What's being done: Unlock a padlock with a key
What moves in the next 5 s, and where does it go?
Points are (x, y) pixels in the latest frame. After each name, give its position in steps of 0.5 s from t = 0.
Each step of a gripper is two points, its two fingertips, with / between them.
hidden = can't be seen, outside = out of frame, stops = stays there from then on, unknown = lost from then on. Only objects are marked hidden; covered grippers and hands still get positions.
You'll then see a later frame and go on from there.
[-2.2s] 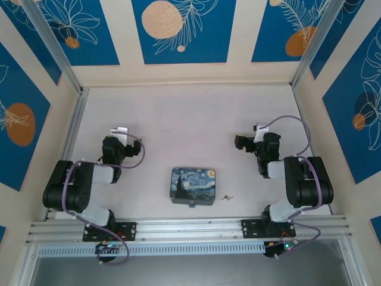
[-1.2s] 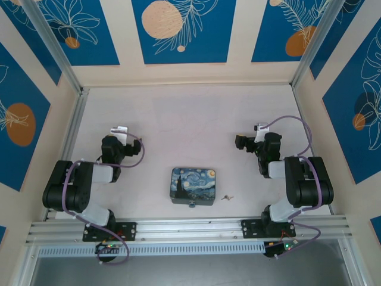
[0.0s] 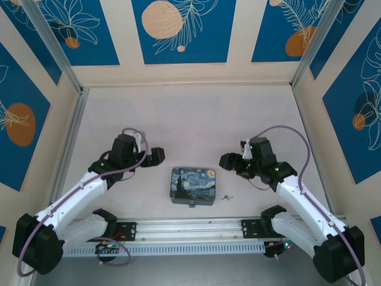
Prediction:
Starry Night tin box: (193, 186) (192, 179) (191, 172) (190, 165) (189, 152) stops
small blue padlock: (192, 205) (191, 198) (191, 190) (190, 183) (189, 169) stops
robot's left gripper: (140, 154)/(159, 151) (154, 175)/(172, 174) (166, 175)/(183, 173) (170, 156)/(188, 152) (169, 142)/(187, 139) (167, 137)/(185, 134) (155, 133)/(173, 130) (146, 157)/(165, 152) (152, 160)/(169, 155) (156, 162)/(173, 158) (156, 163)/(174, 159)
robot's right gripper: (224, 160)/(235, 166) (215, 181)/(226, 186) (211, 175)/(216, 177) (211, 156)/(215, 159) (209, 144)/(214, 147) (208, 139)/(219, 148) (217, 143)/(230, 154) (217, 167)/(231, 176) (220, 182)/(235, 188) (223, 189)/(236, 191) (222, 192)/(237, 192)

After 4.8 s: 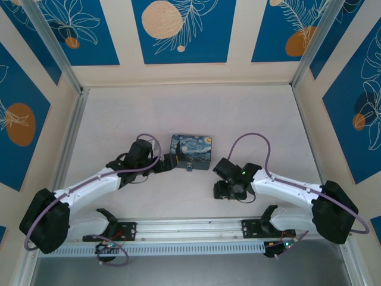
small keys on a ring: (227, 198) (227, 198) (222, 199) hidden hidden hidden (221, 192) (220, 192) (219, 192) hidden hidden
robot's right gripper: (221, 191)/(236, 192) (223, 193)/(234, 192) (213, 195)/(224, 194) (214, 195)/(228, 197) (213, 196)/(227, 199) (215, 191)/(228, 196) (213, 180)/(225, 185) (222, 183)/(231, 190) (220, 185)/(228, 191) (224, 189)/(224, 189) (219, 170)/(219, 170)

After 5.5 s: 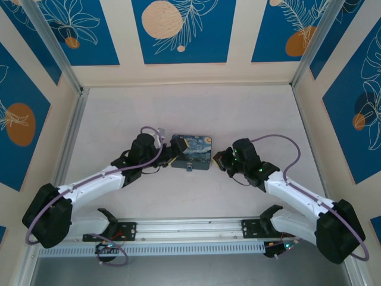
robot's left gripper: (176, 152)/(186, 143) (188, 146)/(192, 140) (188, 147)/(191, 142) (190, 148)/(192, 144) (191, 146)/(191, 145) (189, 145)/(189, 145) (190, 135)/(190, 135) (195, 143)/(195, 143) (192, 147)/(192, 147) stops
robot's right gripper: (217, 156)/(217, 156) (203, 143)/(203, 143) (201, 141)/(201, 141) (200, 141)/(200, 141) (200, 141)/(200, 141) (207, 137)/(208, 147) (221, 125)/(225, 132) (205, 127)/(209, 130) (200, 139)/(205, 142) (199, 142)/(204, 144) (198, 145)/(203, 147)

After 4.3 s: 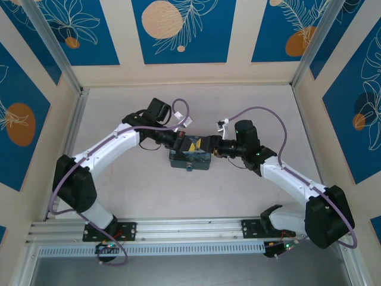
small keys on a ring: (195, 148) (195, 149) (196, 148) (196, 148) (196, 148) (196, 148) (198, 149) (194, 149) (186, 145) (187, 143) (188, 141)
robot's left gripper: (191, 149)/(191, 149) (191, 149)/(191, 149) (191, 148)/(191, 148) (192, 149)/(192, 149) (193, 148)/(193, 148) (193, 148)/(193, 148) (185, 139)/(194, 136) (184, 142)/(190, 132) (187, 142)/(191, 135) (187, 141)/(190, 136) (188, 139)/(190, 136)
robot's right gripper: (199, 141)/(204, 144) (197, 144)/(202, 146) (204, 141)/(209, 144) (207, 141)/(211, 144) (200, 144)/(202, 146) (200, 145)/(200, 145) (205, 146)/(205, 146) (200, 143)/(200, 143) (192, 142)/(192, 142) (195, 139)/(195, 139) (198, 139)/(198, 139)

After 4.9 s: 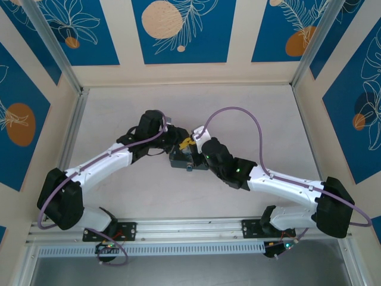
small keys on a ring: (188, 141) (190, 139) (192, 138) (191, 134) (185, 129) (182, 126) (180, 124) (179, 123) (178, 123) (178, 123) hidden
robot's left gripper: (188, 139)/(190, 136) (189, 138)/(189, 137) (190, 136)/(190, 136) (189, 127)/(190, 127) (181, 121)/(181, 121) (174, 116)/(174, 116) stops
robot's right gripper: (197, 138)/(197, 138) (198, 139)/(198, 139) (205, 139)/(214, 137) (221, 133)/(226, 138) (204, 120)/(205, 125) (192, 114)/(193, 118) (185, 113)/(186, 117) (183, 114)/(183, 117) (181, 115)/(181, 118) stops

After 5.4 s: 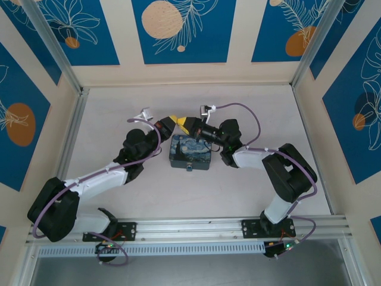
Starry Night tin box: (190, 152) (190, 152) (190, 152) (190, 152) (190, 152) (192, 150) (197, 146) (201, 143) (203, 143) stops
small keys on a ring: hidden hidden (192, 133) (201, 145) (204, 152) (203, 151) (205, 146) (210, 143) stops
robot's left gripper: (172, 115)/(172, 115) (172, 119)/(172, 119) (151, 131)/(163, 124) (160, 167)/(176, 165) (171, 171)/(187, 176) (178, 168)/(193, 173) (190, 160)/(204, 163) (200, 157)/(211, 158) (203, 159)/(214, 159) (205, 159)/(214, 159) (207, 158)/(215, 157)
robot's right gripper: (180, 117)/(180, 117) (181, 119)/(181, 119) (195, 128)/(195, 128) (207, 144)/(207, 144) (209, 150)/(209, 150) (208, 150)/(208, 150) (211, 142)/(211, 142) (216, 140)/(216, 140) stops

